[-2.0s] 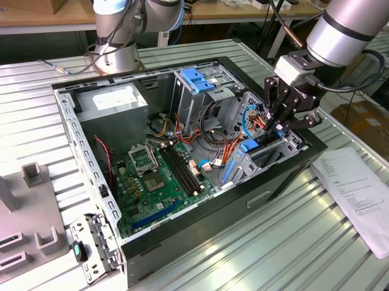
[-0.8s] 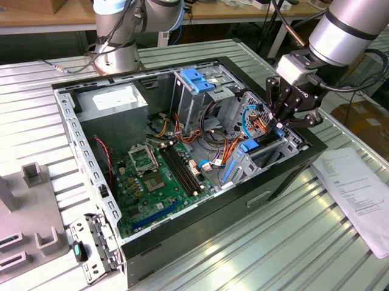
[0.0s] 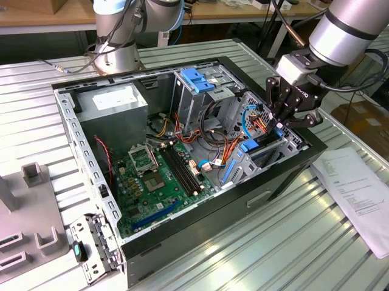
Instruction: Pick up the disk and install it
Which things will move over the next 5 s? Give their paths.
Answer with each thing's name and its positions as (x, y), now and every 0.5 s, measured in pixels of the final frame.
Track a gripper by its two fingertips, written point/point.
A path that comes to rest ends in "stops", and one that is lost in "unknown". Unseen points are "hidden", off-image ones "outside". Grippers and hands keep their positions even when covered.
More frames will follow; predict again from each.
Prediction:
gripper: (272, 128)/(272, 128) (272, 128)/(272, 128) (272, 127)/(272, 128) (274, 124)/(275, 124) (274, 119)/(274, 119) (273, 118)/(273, 118) (271, 112)/(272, 112) (268, 106)/(268, 106) (263, 101)/(263, 101) (261, 100)/(261, 100) (260, 99)/(263, 102)

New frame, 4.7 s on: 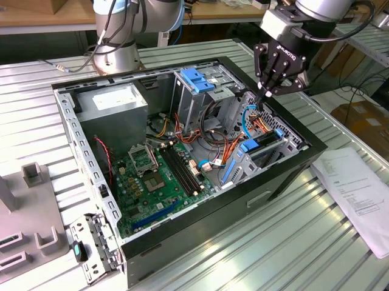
gripper: (261, 100)/(261, 100) (259, 99)/(264, 103) (259, 100)/(266, 106) (257, 99)/(264, 105) (256, 101)/(263, 106) (259, 105)/(260, 105) (259, 107)/(260, 107) (257, 107)/(261, 110) (256, 108)/(260, 112) (257, 110)/(259, 112) (259, 113)/(261, 115)

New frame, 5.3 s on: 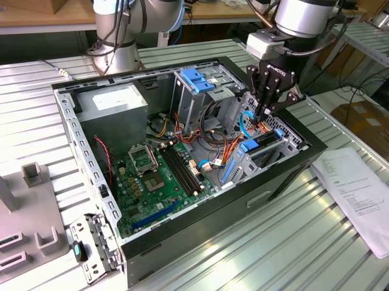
gripper: (260, 116)/(262, 118) (261, 120)/(263, 121) (264, 125)/(266, 127) (266, 127)/(268, 129) stops

